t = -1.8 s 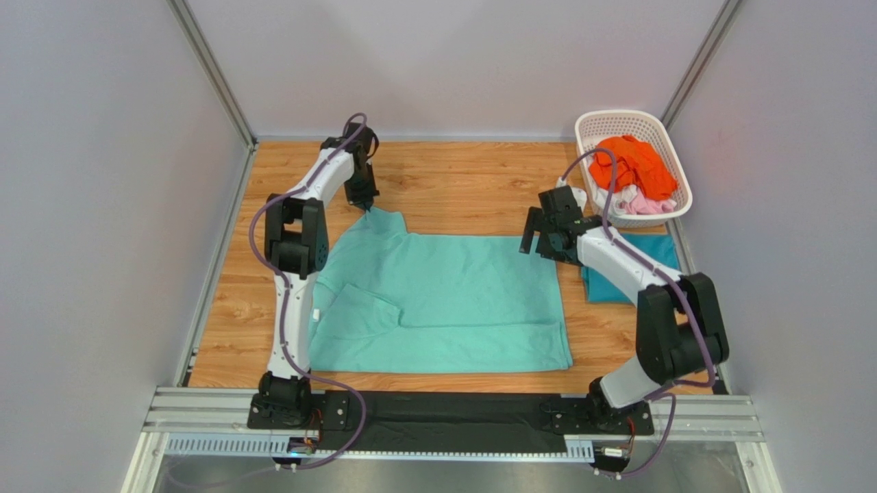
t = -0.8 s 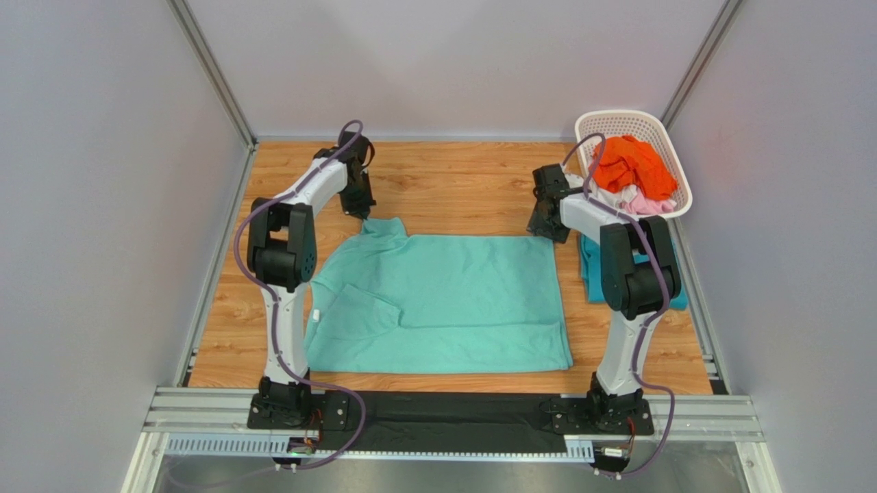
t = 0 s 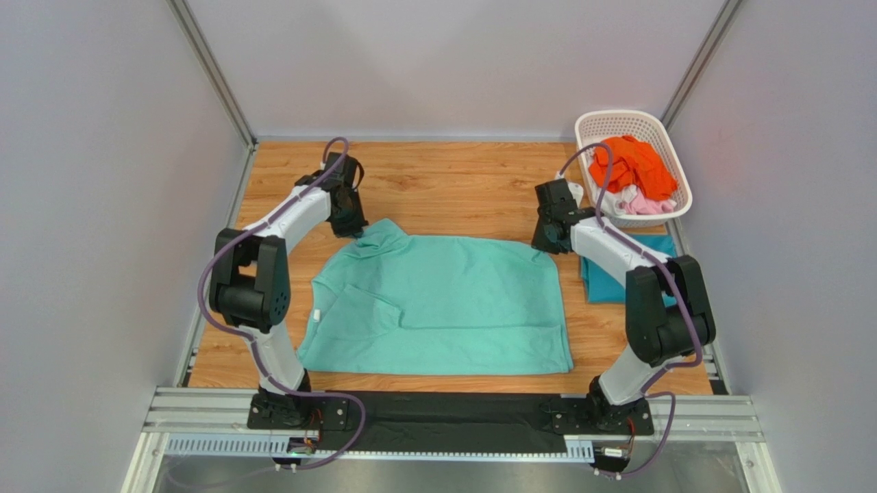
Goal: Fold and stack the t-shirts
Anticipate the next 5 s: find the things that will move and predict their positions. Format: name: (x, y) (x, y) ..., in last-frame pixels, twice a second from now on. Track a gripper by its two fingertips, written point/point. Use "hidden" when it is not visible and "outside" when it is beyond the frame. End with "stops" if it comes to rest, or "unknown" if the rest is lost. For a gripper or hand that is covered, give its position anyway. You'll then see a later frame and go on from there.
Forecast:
mint green t-shirt: (436, 304) (434, 311) (436, 320) (436, 324) stops
robot's left gripper: (360, 236)/(360, 236) (349, 251)/(349, 251) (340, 272)/(340, 272) (333, 292)/(333, 292) (333, 312)/(333, 312) (335, 331)/(335, 331) (335, 345)/(339, 342) (324, 340)/(351, 316) (337, 305)/(369, 286) (330, 313)/(360, 292) (330, 311)/(360, 290)
robot's right gripper: (544, 247)/(544, 247) (551, 264)/(551, 264) (557, 275)/(557, 275) (555, 276)/(555, 276) (556, 277)/(556, 277) (557, 278)/(557, 278) (556, 295)/(556, 295) (540, 297)/(577, 307) (469, 313)/(495, 304) (378, 343)/(395, 318) (366, 367)/(378, 339)

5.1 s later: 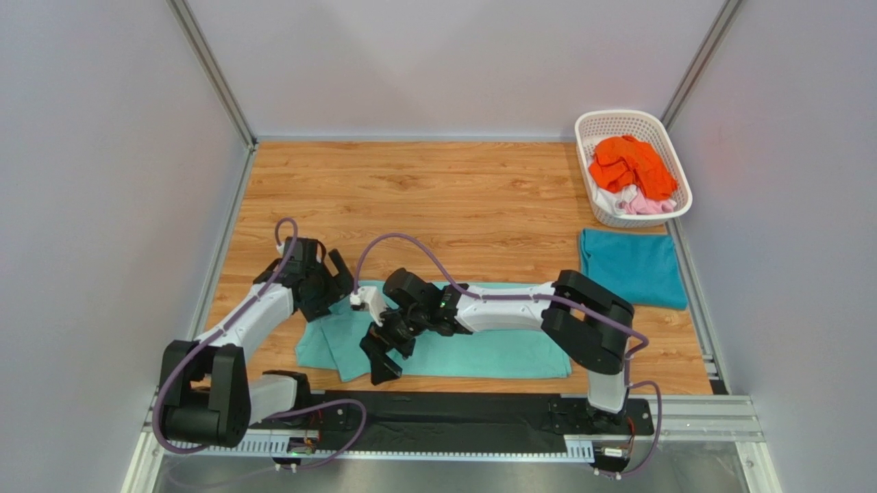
mint green t-shirt: (434, 331) (432, 331) (432, 331) (432, 328) (439, 309) (449, 297) (458, 285) (457, 278) stops
robot's left gripper: (329, 311)/(359, 290) (323, 308)/(353, 287) (336, 332)/(368, 314) (343, 348)/(377, 331) (358, 283)/(392, 271) (417, 231)/(448, 220) (443, 204)/(472, 192) (437, 194)/(465, 183) (408, 185)/(442, 177) (383, 348)/(418, 347) (388, 370)/(410, 367)
robot's right gripper: (372, 380)/(382, 351) (397, 350)/(420, 320) (492, 307)/(529, 304) (498, 316)/(535, 315) (481, 352)/(514, 343) (441, 406)/(467, 384) (443, 403)/(469, 379) (466, 346)/(500, 327) (494, 347)/(530, 336) (492, 365)/(528, 357) (483, 368)/(518, 362)

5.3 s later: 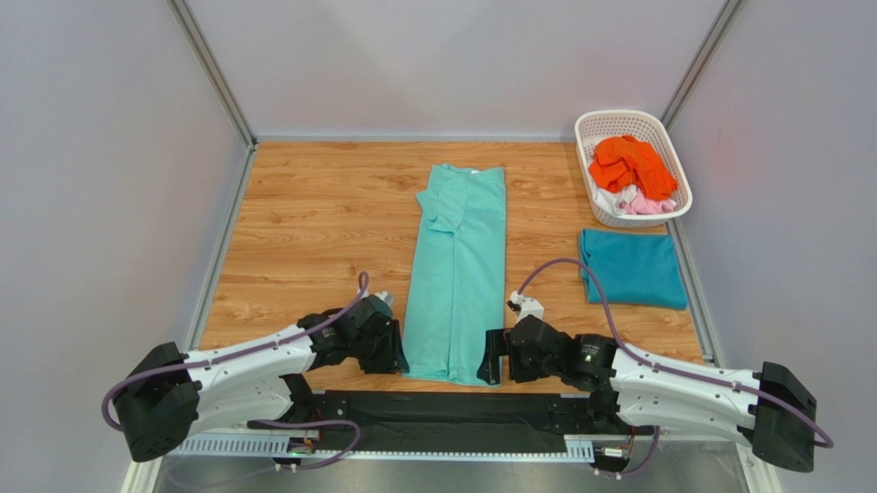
mint green t-shirt: (456, 277) (458, 278) (459, 279) (460, 275) (460, 258) (460, 245) (459, 240) stops
robot's left gripper: (396, 370)/(408, 368) (412, 375)/(412, 375) (413, 382)/(413, 382) (416, 364)/(416, 364) (423, 312)/(423, 312) (424, 267)/(424, 267) (426, 245)/(426, 245) (427, 245)/(427, 245) (412, 243)/(442, 237) (415, 259)/(446, 254) (432, 278)/(461, 272)
robot's right gripper: (479, 374)/(512, 370) (485, 379)/(503, 378) (496, 383)/(496, 383) (495, 366)/(495, 366) (502, 313)/(502, 313) (502, 267)/(502, 267) (494, 248)/(494, 248) (498, 246)/(498, 246) (491, 233)/(513, 240) (488, 258)/(519, 265) (471, 271)/(497, 276)

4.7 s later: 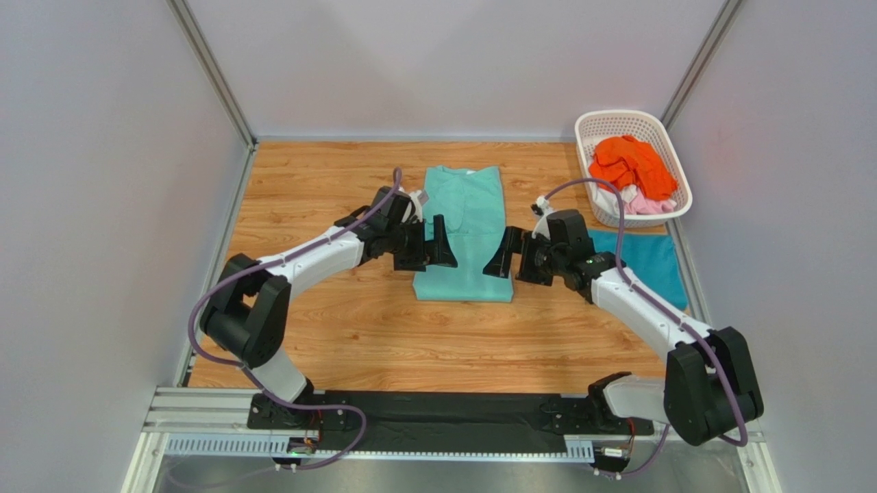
mint green t-shirt: (463, 236) (462, 244) (453, 287) stops
robot's left gripper: (427, 269)/(457, 264) (429, 291)/(457, 284) (408, 344)/(437, 342) (408, 326)/(440, 326) (411, 301)/(444, 300) (416, 295)/(448, 294) (393, 301)/(426, 300) (380, 353)/(409, 350) (395, 362)/(411, 360) (408, 361)/(411, 360) (409, 360)/(409, 360)
robot's right gripper: (485, 270)/(514, 276) (468, 286)/(493, 292) (467, 346)/(492, 345) (482, 329)/(508, 325) (486, 329)/(515, 328) (491, 331)/(523, 331) (490, 331)/(521, 328) (487, 343)/(517, 339) (489, 350)/(519, 348) (490, 359)/(520, 357) (487, 374)/(510, 369)

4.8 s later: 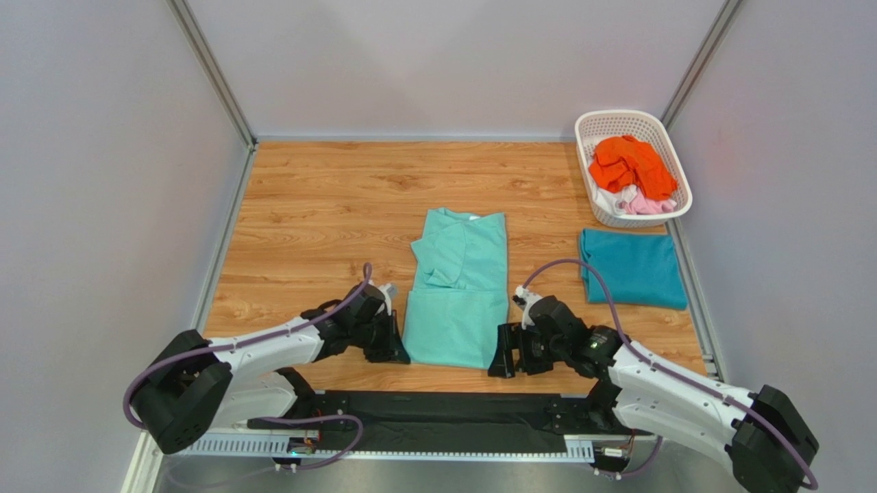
mint green t-shirt: (456, 290) (458, 292) (459, 307) (457, 327) (455, 334) (460, 320) (478, 304) (503, 294) stops
robot's left gripper: (409, 360)/(409, 360) (408, 360)/(408, 360) (404, 355)/(404, 355) (390, 331)/(390, 331) (396, 312)/(396, 312) (414, 277)/(414, 277) (462, 245)/(462, 245) (502, 248)/(502, 248) (487, 242)/(517, 246) (479, 252)/(509, 259) (473, 293)/(500, 297)
robot's right gripper: (489, 373)/(514, 368) (493, 374)/(496, 373) (488, 382)/(488, 382) (483, 393)/(483, 393) (484, 386)/(484, 386) (495, 339)/(495, 339) (523, 315)/(523, 315) (553, 318)/(553, 318) (555, 287)/(575, 305) (533, 287)/(560, 303) (521, 277)/(550, 292)

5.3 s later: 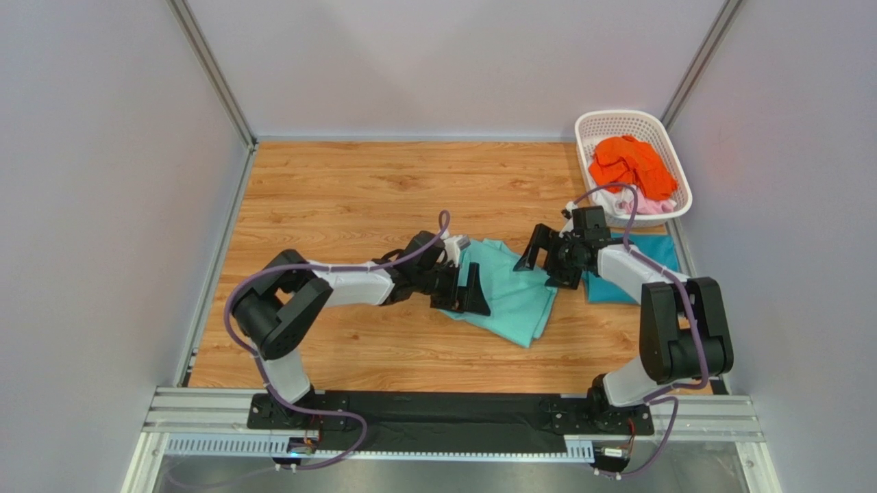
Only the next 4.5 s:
robot's left gripper: (465, 310)/(490, 313) (451, 308)/(480, 312) (450, 300)/(481, 304) (447, 296)/(477, 298) (434, 280)/(466, 285) (452, 294)/(457, 294) (467, 293)/(467, 293) (464, 292)/(464, 292) (447, 293)/(457, 293) (436, 279)/(460, 281)
robot's right gripper: (515, 268)/(544, 281) (485, 292)/(515, 297) (492, 302)/(523, 313) (498, 302)/(532, 312) (521, 298)/(557, 309) (523, 300)/(559, 312) stops

